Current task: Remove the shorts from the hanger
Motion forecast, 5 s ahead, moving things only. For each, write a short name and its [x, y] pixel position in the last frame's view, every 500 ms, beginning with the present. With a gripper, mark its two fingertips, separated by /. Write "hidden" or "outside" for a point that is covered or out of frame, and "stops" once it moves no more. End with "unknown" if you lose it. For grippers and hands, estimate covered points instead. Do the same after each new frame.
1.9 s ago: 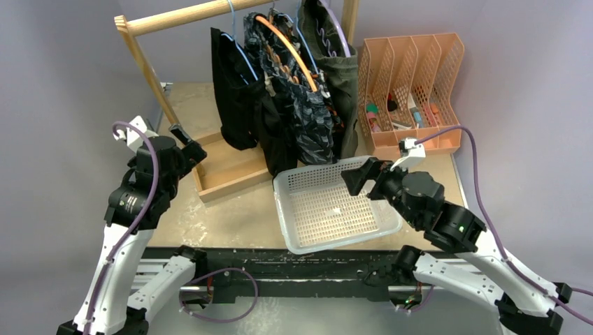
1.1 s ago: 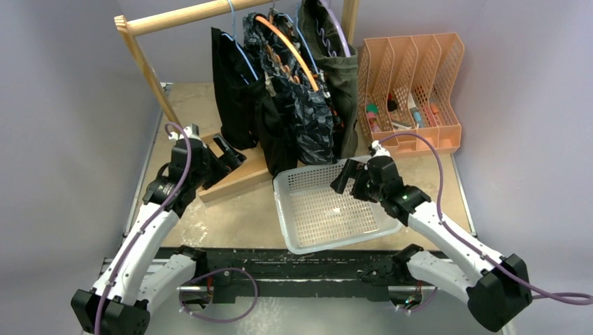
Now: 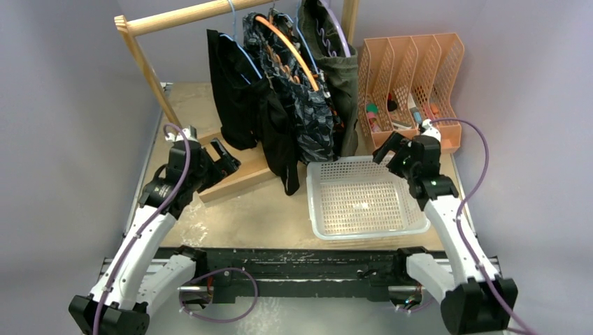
white perforated basket: [367, 197] [367, 197] [376, 197] [394, 197] [404, 196] [404, 195] [424, 192] [430, 191] stops
wooden clothes rack: [236, 100] [236, 100] [236, 100] [236, 100] [236, 100] [236, 100] [236, 100] [236, 100] [236, 100] [238, 95] [244, 86]
robot's left gripper: [215, 176]/[238, 162] [201, 171]/[223, 153] [185, 175]/[208, 155] [186, 175]/[209, 155] [187, 175]/[210, 155] [185, 176]/[208, 155] [189, 176]/[211, 155] [195, 177]/[218, 157] [219, 193]/[240, 176] [226, 192]/[244, 175] [220, 171]/[239, 156]
robot's right gripper: [375, 153]/[397, 164] [319, 187]/[343, 188] [301, 195]/[328, 196] [338, 190]/[364, 195] [312, 188]/[334, 185] [302, 220]/[329, 218] [335, 208]/[362, 216] [334, 199]/[361, 204] [322, 181]/[348, 184] [343, 165]/[370, 171] [347, 160]/[376, 168]

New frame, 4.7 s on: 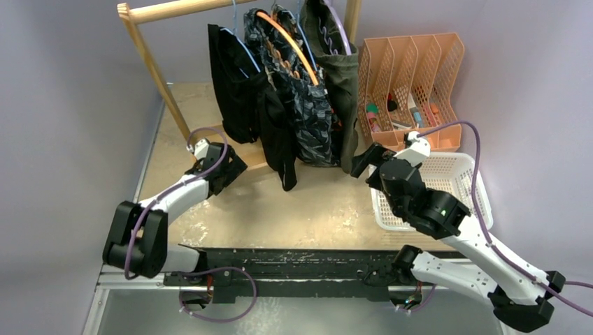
wooden clothes rack: [240, 91] [248, 81] [255, 72] stops
black shorts: [250, 104] [253, 96] [255, 89] stops
light blue wire hanger: [240, 43] [242, 33] [244, 24] stops
robot's left gripper: [222, 183]/[241, 166] [215, 163]/[235, 149] [216, 153]/[236, 140] [207, 144]/[228, 128] [210, 97]/[230, 81] [225, 93]/[246, 82] [233, 86]/[253, 80] [244, 76]/[259, 68] [254, 79]/[273, 72] [246, 80]/[264, 74] [242, 74]/[257, 71]
robot's right gripper: [353, 158]/[380, 168] [339, 164]/[366, 171] [337, 162]/[363, 171] [337, 148]/[362, 149] [357, 148]/[379, 159] [335, 157]/[359, 158] [333, 149]/[355, 151] [333, 155]/[356, 158] [342, 154]/[364, 161] [357, 151]/[377, 163] [362, 154]/[382, 168]

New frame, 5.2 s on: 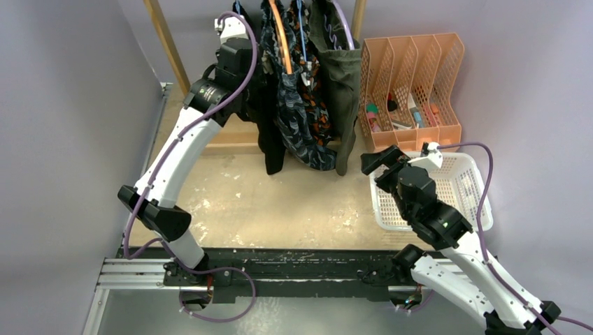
black shorts: [255, 89] [255, 88] [255, 87] [253, 87] [247, 86] [238, 87] [228, 96] [225, 117] [229, 139] [232, 177] [241, 182]
light blue wire hanger: [245, 24] [244, 22] [243, 21] [239, 20] [230, 19] [218, 25] [204, 43] [197, 73] [208, 99] [226, 133] [239, 133]
robot's left gripper: [242, 73]/[257, 70] [245, 72]/[252, 71] [239, 72]/[257, 69] [247, 72]/[250, 72] [238, 68]/[239, 67] [229, 65]/[231, 65] [216, 89]/[218, 88] [208, 123]/[210, 122] [216, 144]/[217, 144] [219, 179]/[221, 179] [234, 176]/[236, 176]
robot's right gripper: [363, 155]/[384, 169] [363, 154]/[385, 167] [361, 153]/[387, 163] [358, 159]/[383, 168] [353, 159]/[379, 167] [345, 158]/[369, 165] [343, 155]/[367, 161] [329, 155]/[352, 157] [316, 157]/[334, 150] [304, 156]/[319, 148] [300, 158]/[316, 156]

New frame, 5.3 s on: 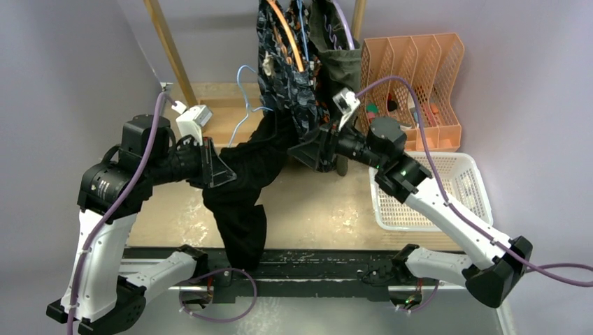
black shorts: [246, 181] [247, 189] [248, 190] [248, 190] [252, 197] [255, 198] [258, 196] [258, 196] [264, 196] [272, 195] [270, 200]
light blue wire hanger: [246, 130] [249, 141] [250, 145] [251, 145] [259, 164] [270, 169] [278, 169] [278, 174] [288, 166] [302, 156] [300, 158]
robot's left gripper: [234, 175]/[236, 175] [234, 188]/[235, 188] [236, 192]/[238, 193] [235, 191]/[237, 191] [231, 178]/[250, 182] [246, 183]/[258, 186] [265, 178]/[266, 179] [266, 187]/[267, 187] [272, 157]/[272, 157] [293, 161]/[293, 161] [289, 170]/[290, 170]
robot's right gripper: [289, 150]/[302, 137] [250, 124]/[265, 100] [238, 122]/[248, 109] [242, 126]/[243, 126] [246, 151]/[247, 150] [263, 154]/[264, 153] [266, 155]/[267, 155] [270, 167]/[280, 160] [324, 158]/[342, 156] [330, 155]/[347, 156] [321, 160]/[330, 162]

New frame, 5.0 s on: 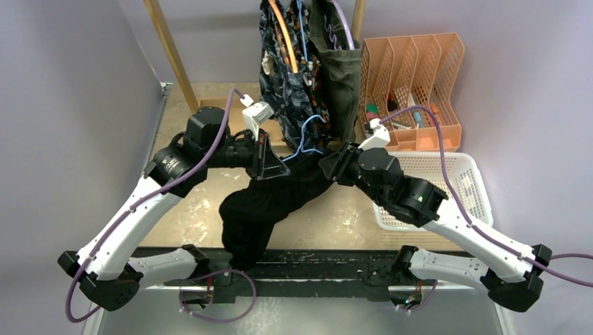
black shorts: [270, 200] [270, 200] [273, 199] [278, 199] [281, 198] [282, 200] [283, 202] [285, 206] [284, 211] [281, 216] [281, 216]
light blue wire hanger: [300, 158] [299, 158] [298, 159] [298, 161] [300, 162] [303, 160] [305, 155] [306, 151] [312, 161] [312, 167] [312, 167]
robot's left gripper: [289, 170]/[290, 170] [288, 170]/[288, 171] [286, 175]/[286, 176] [286, 177]/[286, 178] [287, 181]/[288, 182] [288, 182]/[289, 182] [288, 179]/[289, 180] [288, 181]/[289, 181] [301, 188]/[302, 189] stops
robot's right gripper: [321, 160]/[330, 162] [312, 158]/[320, 160] [327, 159]/[327, 159] [345, 150]/[345, 150] [343, 150]/[343, 150] [346, 146]/[346, 146] [339, 163]/[339, 163] [341, 170]/[341, 170] [332, 175]/[342, 176] [320, 170]/[326, 170] [307, 160]/[310, 158]

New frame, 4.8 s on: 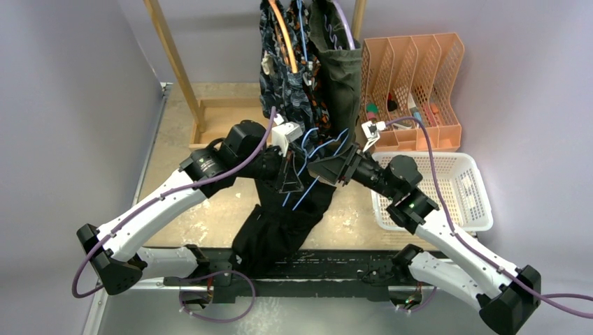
light blue wire hanger: [312, 167] [312, 167] [311, 166] [310, 169] [309, 186] [309, 186] [309, 188] [329, 177] [352, 163] [373, 162] [377, 161]
robot's left gripper: [303, 188]/[303, 188] [302, 187]/[303, 188] [301, 187]/[302, 188] [293, 183]/[302, 188] [260, 196]/[280, 205] [266, 222]/[284, 225] [275, 224]/[276, 224] [278, 201]/[279, 201] [295, 184]/[296, 185] [283, 182]/[285, 182] [259, 181]/[277, 182]
robot's right gripper: [308, 164]/[312, 162] [302, 159]/[305, 158] [292, 163]/[294, 163] [292, 164]/[292, 164] [292, 176]/[292, 176] [297, 175]/[297, 175] [301, 176]/[301, 176] [324, 170]/[324, 170] [341, 162]/[341, 162] [354, 166]/[354, 166] [369, 155]/[369, 155]

